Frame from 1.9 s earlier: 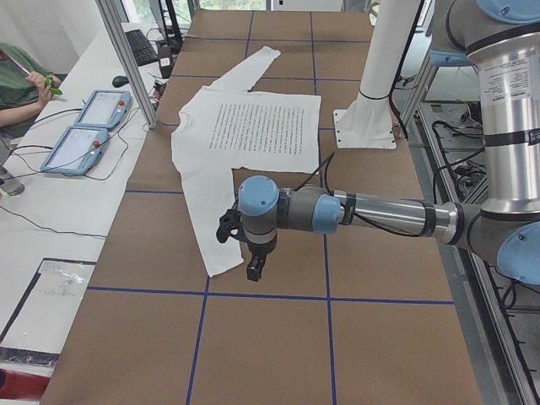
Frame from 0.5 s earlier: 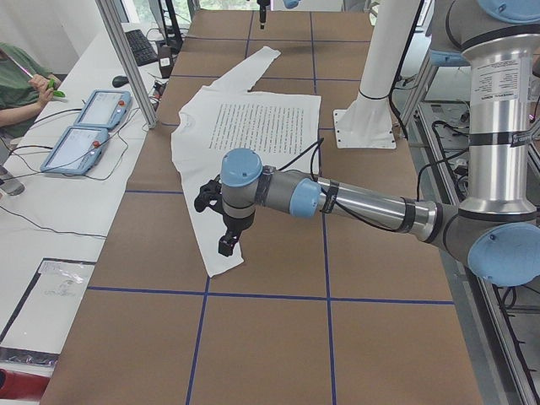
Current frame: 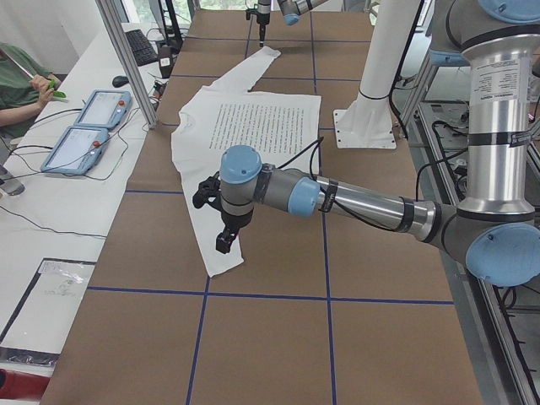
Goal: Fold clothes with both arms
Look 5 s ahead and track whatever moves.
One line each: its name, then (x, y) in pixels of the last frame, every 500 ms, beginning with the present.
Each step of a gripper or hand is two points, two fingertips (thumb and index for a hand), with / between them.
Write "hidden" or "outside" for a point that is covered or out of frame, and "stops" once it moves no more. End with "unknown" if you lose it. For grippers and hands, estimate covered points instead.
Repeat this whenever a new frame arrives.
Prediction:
green-handled reacher tool: (30, 74) (32, 60) (33, 43) (32, 39) (31, 38) (28, 37) (32, 38) (43, 42) (34, 38) (29, 37) (25, 38)
hand on the left: (47, 85)/(54, 89) (54, 84)/(61, 91) (58, 88)/(63, 92) stops
hand on the right: (35, 78)/(30, 83) (32, 58)/(28, 62) (34, 39)/(29, 42) (35, 34)/(29, 37) (35, 33)/(29, 36) (34, 33)/(28, 35) (34, 31)/(28, 33) (36, 29)/(30, 32) (32, 32)/(26, 34) stops
robot's right gripper: (261, 46)/(261, 40) (264, 49)/(264, 43) (265, 50)/(265, 46) (265, 50)/(265, 46) (265, 50)/(265, 48) (262, 45)/(262, 45) (256, 32)/(256, 32) (243, 30)/(243, 30) (229, 49)/(229, 49) (214, 90)/(215, 90) (217, 118)/(217, 117)

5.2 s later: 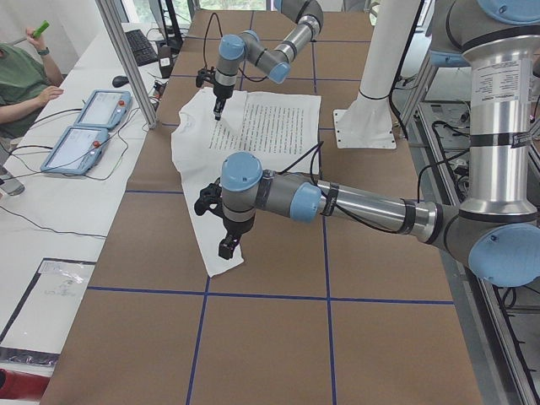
hand on the left: (57, 87)/(63, 91) (43, 89)/(49, 95) (29, 91)/(34, 98) (19, 93)/(24, 100) outside outside outside (12, 139)/(17, 149) stops
robot's left gripper: (229, 255)/(244, 230) (228, 255)/(244, 230) (218, 249)/(235, 226) (202, 256)/(221, 233) (201, 269)/(219, 245) (213, 272)/(226, 248) (221, 278)/(234, 255) (233, 272)/(244, 250) (236, 267)/(247, 247) (238, 265)/(247, 250) (241, 262)/(247, 253)
robot's right gripper: (217, 121)/(217, 120) (214, 124)/(217, 118) (214, 124)/(219, 111) (214, 120)/(219, 109) (213, 107)/(215, 97) (216, 75)/(214, 65) (223, 49)/(219, 40) (233, 35)/(230, 28) stops

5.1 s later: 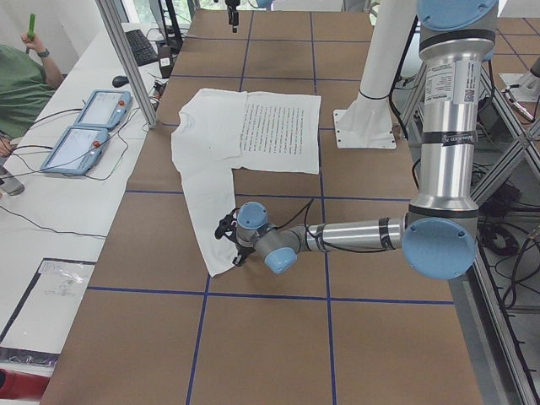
white long-sleeve printed shirt: (237, 149) (237, 146) (238, 144) (240, 140) (242, 137) (244, 133) stops
robot's left gripper: (241, 262)/(246, 254) (242, 255)/(242, 255) (223, 235)/(224, 234) (198, 181)/(198, 181) (207, 124)/(207, 123) (228, 97)/(228, 97) (239, 92)/(239, 92) (256, 94)/(256, 93) (258, 99)/(262, 89) (245, 115)/(251, 99) (222, 134)/(233, 119)
robot's right gripper: (235, 33)/(231, 26) (234, 33)/(231, 25) (235, 33)/(231, 25) (235, 33)/(231, 25) (235, 33)/(232, 25) (235, 33)/(232, 26) (236, 33)/(232, 26) (236, 33)/(233, 26) (236, 35)/(232, 28) (234, 54)/(233, 46) (235, 85)/(236, 75)

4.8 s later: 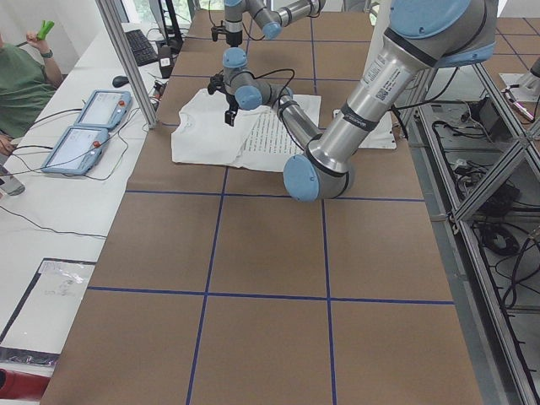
robot's left gripper: (232, 125)/(241, 110) (218, 140)/(231, 124) stops
robot's right gripper: (235, 70)/(235, 61) (236, 100)/(237, 89) (240, 113)/(241, 100) (244, 116)/(245, 101) (246, 111)/(245, 95) (251, 93)/(248, 78) (248, 92)/(245, 77) (236, 110)/(236, 98) (242, 118)/(242, 110) stops

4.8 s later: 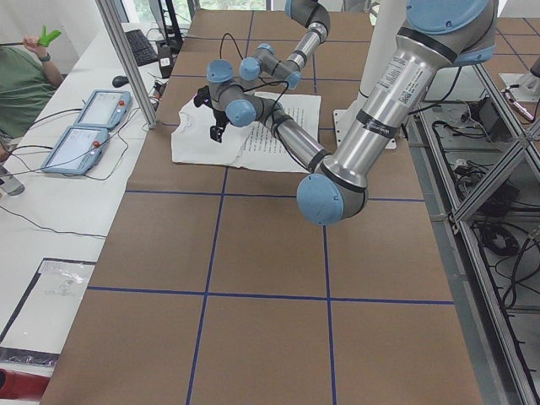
robot's left gripper: (220, 142)/(232, 126) (220, 141)/(233, 126) (220, 141)/(233, 125) (220, 141)/(233, 126) (221, 141)/(233, 125) (240, 141)/(248, 124) (271, 144)/(276, 126) (295, 158)/(298, 140) (308, 169)/(309, 151) (311, 173)/(313, 158) (312, 172)/(313, 160)
robot's right gripper: (243, 118)/(243, 111) (244, 113)/(244, 113) (247, 101)/(247, 101) (251, 93)/(251, 92) (249, 96)/(248, 85) (264, 86)/(264, 75) (291, 84)/(291, 75) (304, 87)/(303, 79) stops

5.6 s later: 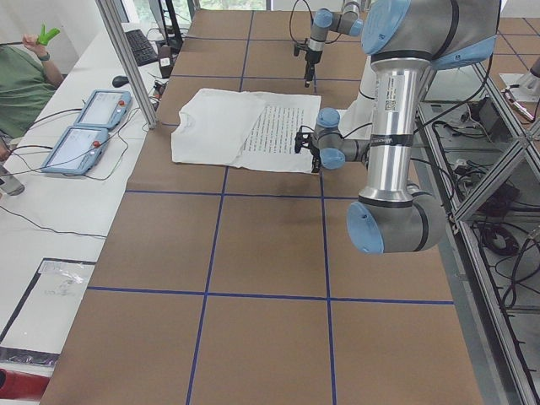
robot's left gripper: (313, 173)/(314, 161) (315, 174)/(316, 164) (316, 167)/(316, 166) (319, 156)/(320, 156) (320, 152)/(320, 152) (320, 152)/(320, 151) (320, 152)/(320, 151) (320, 152)/(320, 151) (321, 149)/(321, 149) (332, 128)/(332, 127) (323, 110)/(323, 110)
robot's right gripper: (306, 87)/(305, 80) (306, 88)/(306, 80) (307, 88)/(307, 80) (311, 92)/(312, 84) (314, 94)/(317, 88) (314, 96)/(319, 90) (315, 98)/(320, 93) (316, 98)/(318, 96) (317, 95)/(317, 95) (324, 67)/(324, 67) (315, 46)/(315, 46)

